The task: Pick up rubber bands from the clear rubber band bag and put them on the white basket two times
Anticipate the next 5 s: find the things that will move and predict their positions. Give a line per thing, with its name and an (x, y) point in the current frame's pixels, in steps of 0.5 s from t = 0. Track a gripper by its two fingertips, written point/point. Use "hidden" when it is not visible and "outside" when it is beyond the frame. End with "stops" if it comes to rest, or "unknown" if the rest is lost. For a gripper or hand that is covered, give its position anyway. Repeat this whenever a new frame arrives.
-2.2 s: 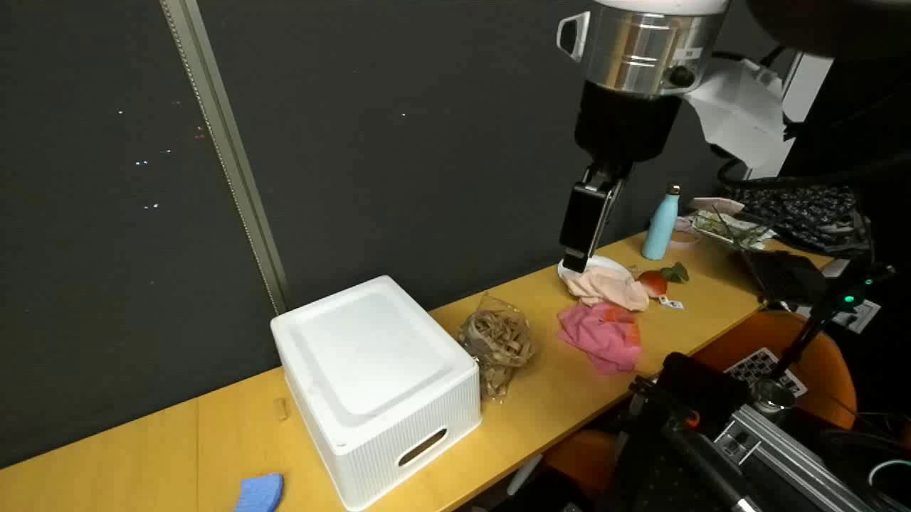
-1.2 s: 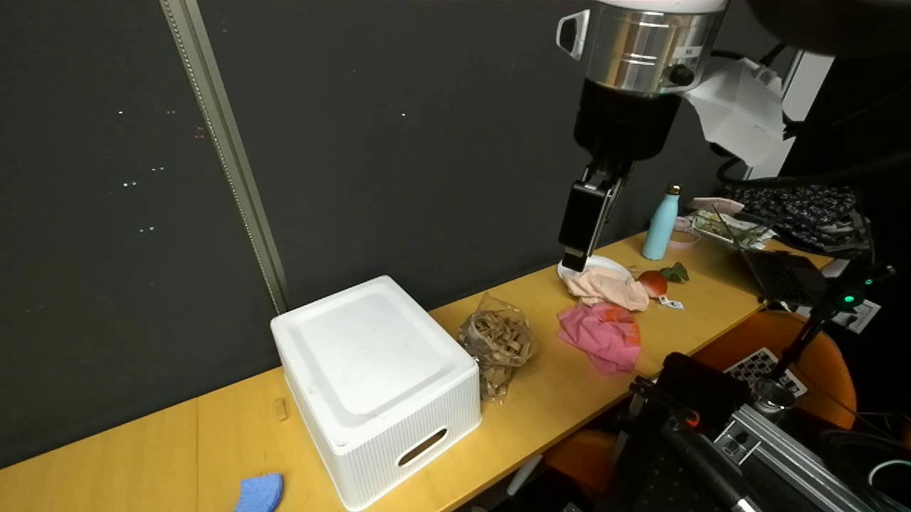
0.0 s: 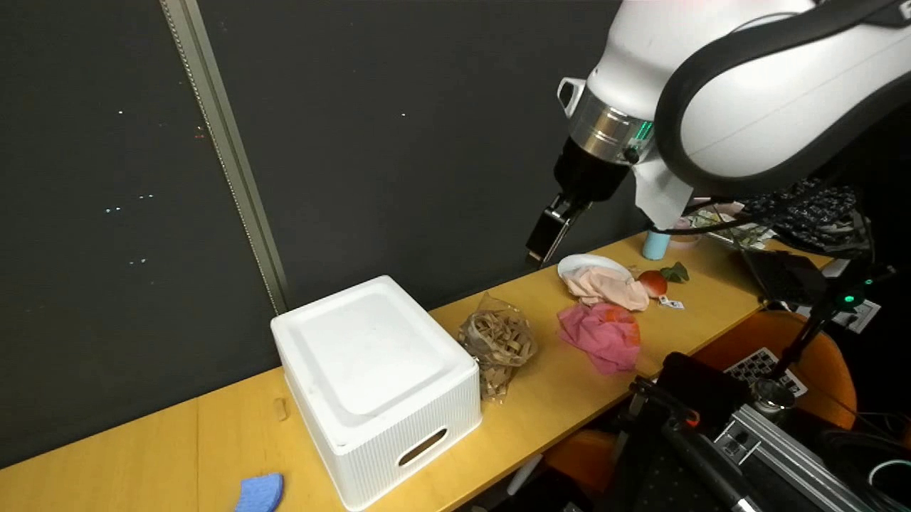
gripper: (559, 233)/(533, 264) (567, 261)/(540, 288) (558, 275)/(531, 302) (539, 289)/(517, 309) (522, 310)/(515, 316) (502, 329)/(502, 330) (498, 331)/(497, 331) (509, 324)/(495, 339) (516, 329)/(493, 353) (509, 336)/(492, 355) (502, 342)/(498, 346)

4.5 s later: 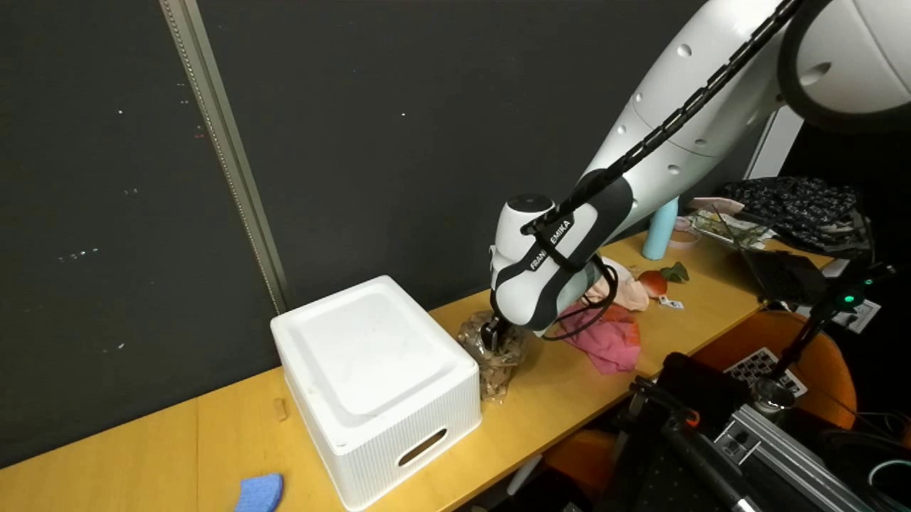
bunch of tan rubber bands: (497, 344) (497, 340) (497, 332) (495, 321) (475, 310) (455, 299) (427, 296) (404, 321) (398, 342) (401, 348) (401, 348)
gripper: (508, 337)/(493, 354) (502, 342)/(499, 345) (502, 337)/(501, 338) (506, 324)/(504, 325) (499, 308)/(497, 309) (478, 285)/(476, 286) (430, 290)/(428, 292) (403, 313)/(402, 315) (402, 319)/(390, 332) (407, 289)/(377, 314) (467, 278)/(435, 300)

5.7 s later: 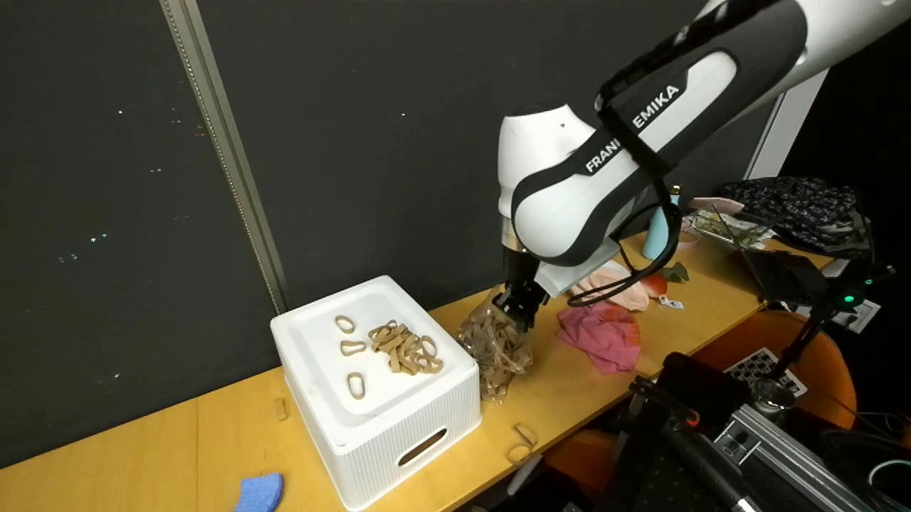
bunch of tan rubber bands: (495, 357) (495, 357) (495, 357) (495, 357) (495, 357) (493, 359) (492, 361) (491, 361) (491, 358) (491, 344) (486, 319)
gripper: (528, 328)/(522, 332) (508, 334)/(508, 334) (500, 330)/(500, 330) (501, 335)/(495, 340) (513, 335)/(493, 354) (512, 336)/(486, 361) (501, 342)/(485, 360) (494, 349)/(490, 353) (495, 347)/(492, 351) (500, 340)/(496, 344) (505, 324)/(501, 328)

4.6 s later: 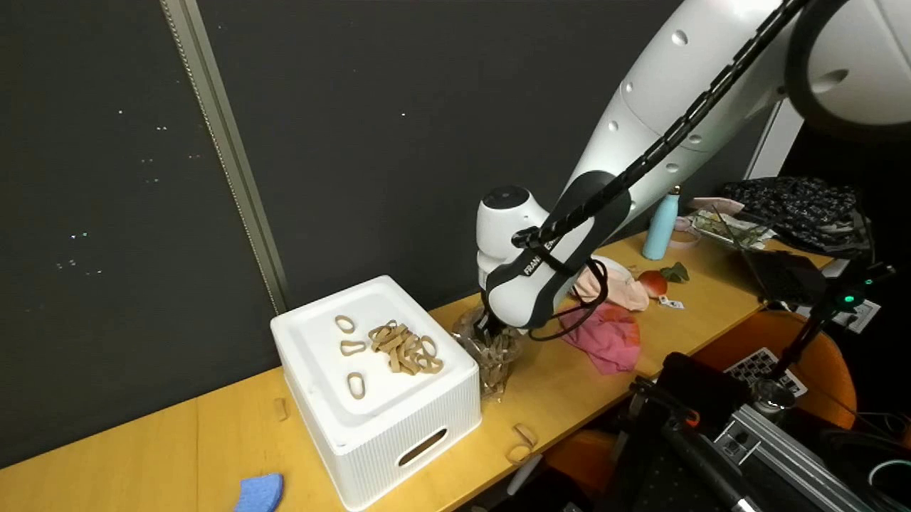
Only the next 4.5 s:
bunch of tan rubber bands: (491, 341) (485, 314) (479, 286) (471, 262) (431, 288) (390, 314) (363, 332) (357, 339) (351, 345) (347, 348)
gripper: (501, 338)/(497, 342) (507, 321)/(503, 325) (511, 301)/(507, 304) (474, 259)/(469, 263) (419, 279)/(415, 284) (383, 315)/(380, 320) (376, 326)/(364, 342) (391, 311)/(362, 342) (419, 305)/(385, 334) unknown

